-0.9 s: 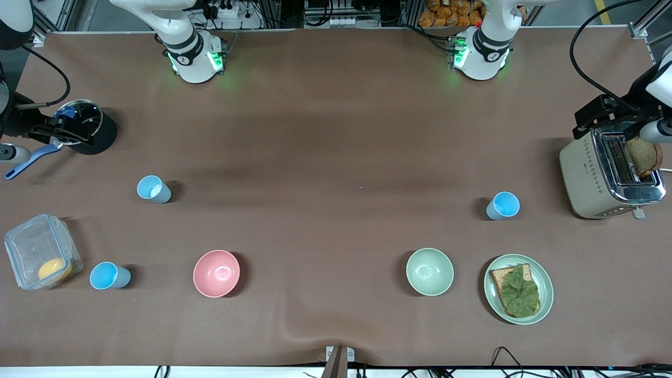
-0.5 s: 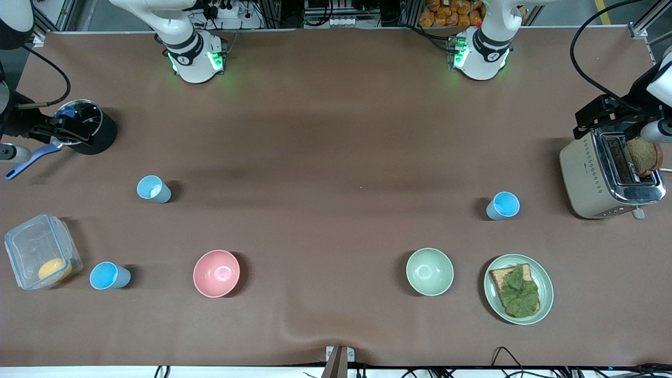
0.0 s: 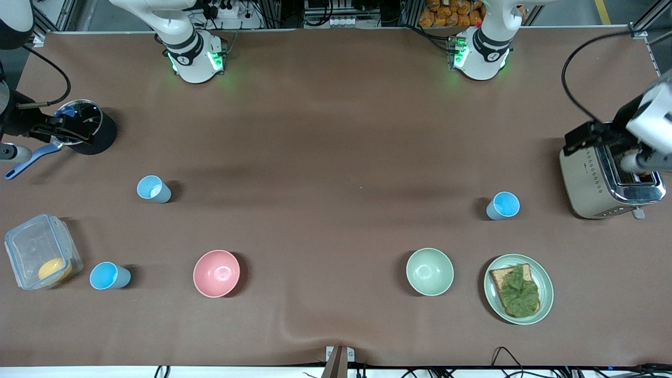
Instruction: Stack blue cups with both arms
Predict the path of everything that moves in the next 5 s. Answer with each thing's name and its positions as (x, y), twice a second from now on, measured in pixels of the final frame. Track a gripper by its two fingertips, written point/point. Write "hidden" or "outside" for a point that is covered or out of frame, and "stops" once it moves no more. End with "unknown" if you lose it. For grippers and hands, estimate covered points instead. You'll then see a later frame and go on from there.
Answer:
light blue cup: (153, 189) (153, 189) (153, 189) (153, 189) (154, 189) (154, 190) (155, 190) (160, 190) (194, 184) (266, 175) (285, 178)
blue cup: (503, 206) (503, 206) (503, 206) (503, 206) (502, 207) (501, 209) (500, 210) (499, 206) (489, 195) (435, 182) (396, 173)
robot's left gripper: (567, 152)/(610, 152) (543, 184)/(581, 184) (530, 196)/(563, 194) (514, 200)/(544, 198) (504, 201)/(533, 199) (504, 203)/(522, 202) (511, 210)/(512, 210) (512, 208)/(513, 208) (504, 197)/(505, 198) (448, 182)/(449, 182) (401, 170)/(403, 170)
robot's right gripper: (52, 139)/(92, 141) (52, 139)/(92, 140) (62, 149)/(101, 148) (99, 184)/(132, 183) (128, 193)/(158, 192) (142, 187)/(169, 186) (155, 185)/(170, 184) (162, 185)/(163, 185) (199, 181)/(199, 181) (274, 173)/(274, 173) (300, 179)/(300, 180)

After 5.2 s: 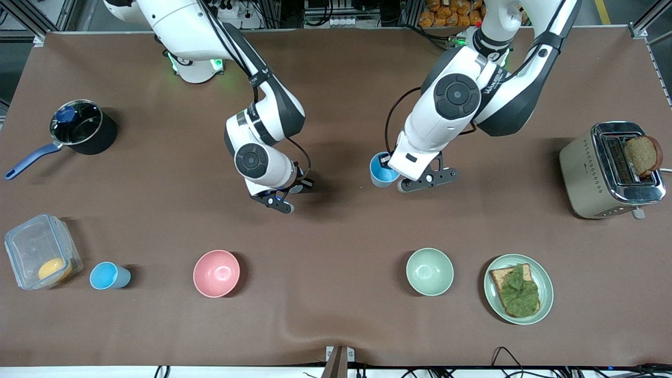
blue cup: (384, 170) (342, 171) (299, 172) (290, 173) stops
robot's left gripper: (396, 168)/(397, 168) (360, 163)/(361, 163) (309, 162)/(309, 162) (298, 167)/(299, 166) (296, 169)/(303, 165) (307, 186)/(335, 173) (415, 191)/(451, 177) (504, 191)/(546, 187) (526, 183)/(569, 182) (528, 172)/(571, 171) (548, 162)/(593, 163)
robot's right gripper: (299, 179)/(303, 181) (262, 174)/(287, 184) (182, 172)/(214, 177) (104, 160)/(138, 162) (65, 136)/(104, 138) (53, 142)/(92, 145) stops

